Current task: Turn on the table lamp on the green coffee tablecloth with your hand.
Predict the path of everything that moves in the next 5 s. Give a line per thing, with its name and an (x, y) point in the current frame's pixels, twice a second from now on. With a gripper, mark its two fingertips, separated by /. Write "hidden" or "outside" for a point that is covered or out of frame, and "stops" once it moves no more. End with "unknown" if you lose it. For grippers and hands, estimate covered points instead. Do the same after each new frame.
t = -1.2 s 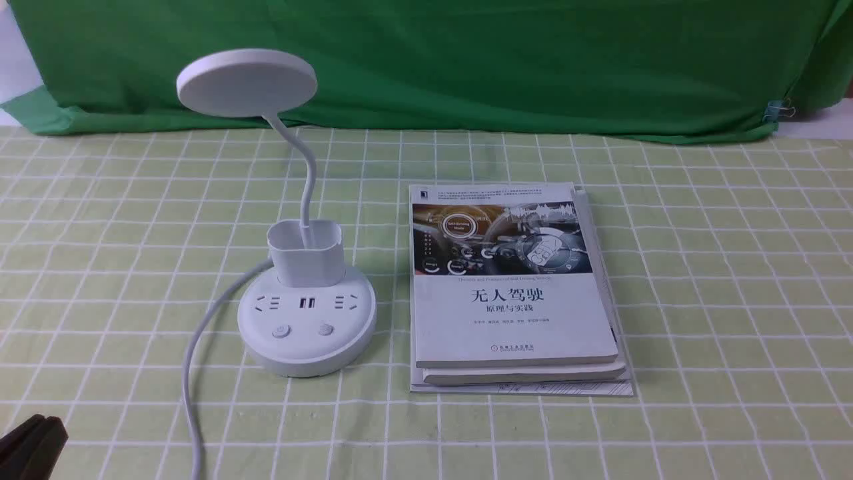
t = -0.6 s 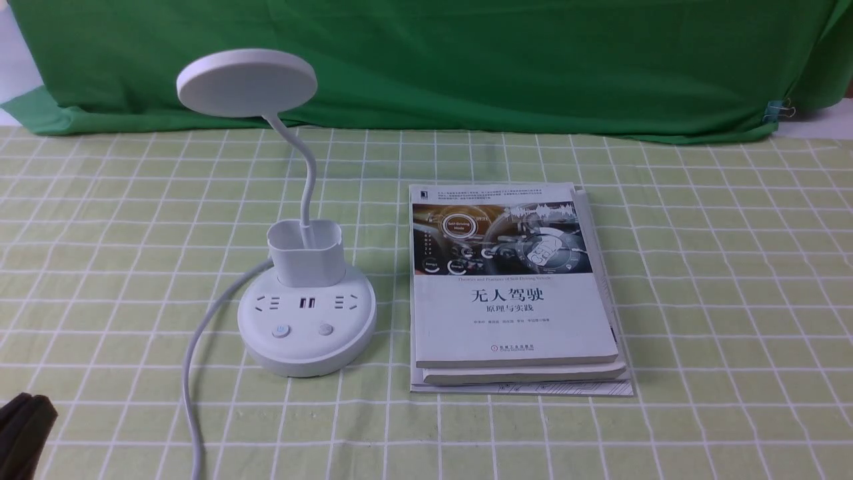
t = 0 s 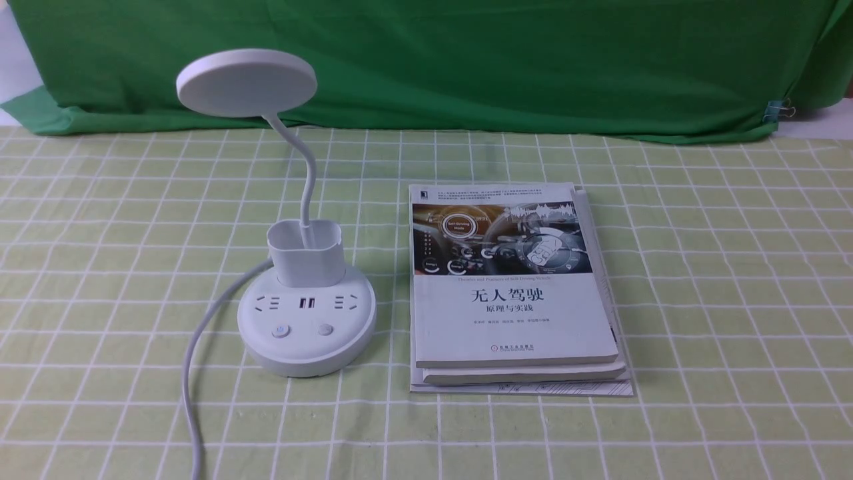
black robot gripper: outside outside (121, 321)/(112, 295) (220, 328)/(218, 306) (343, 337)/(350, 320) (356, 287)/(363, 269) (362, 319)/(369, 301) (368, 329)/(375, 311) (369, 334)/(377, 315) (365, 340)/(373, 322) (360, 350)/(368, 333)

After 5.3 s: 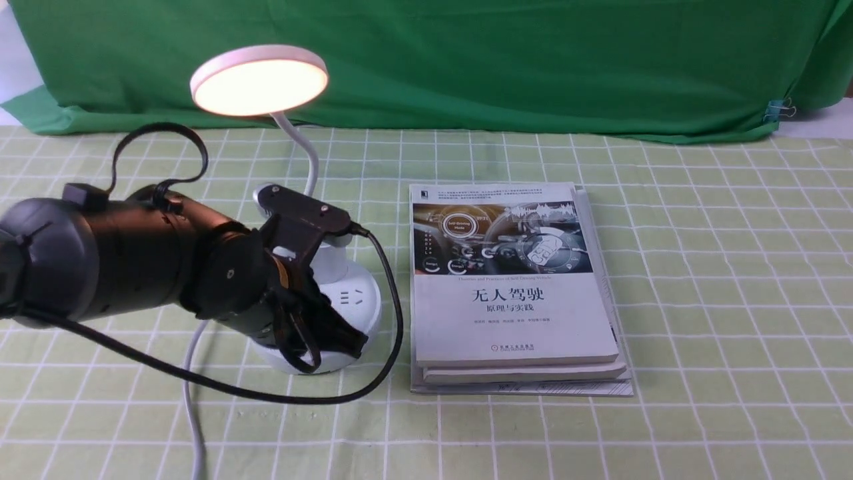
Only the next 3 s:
black robot gripper: (357, 356)/(365, 339) (273, 372)/(272, 350) (188, 388)/(179, 362) (104, 404)/(87, 373) (64, 430)/(46, 422) (34, 404)/(13, 403) (31, 404)/(9, 403)

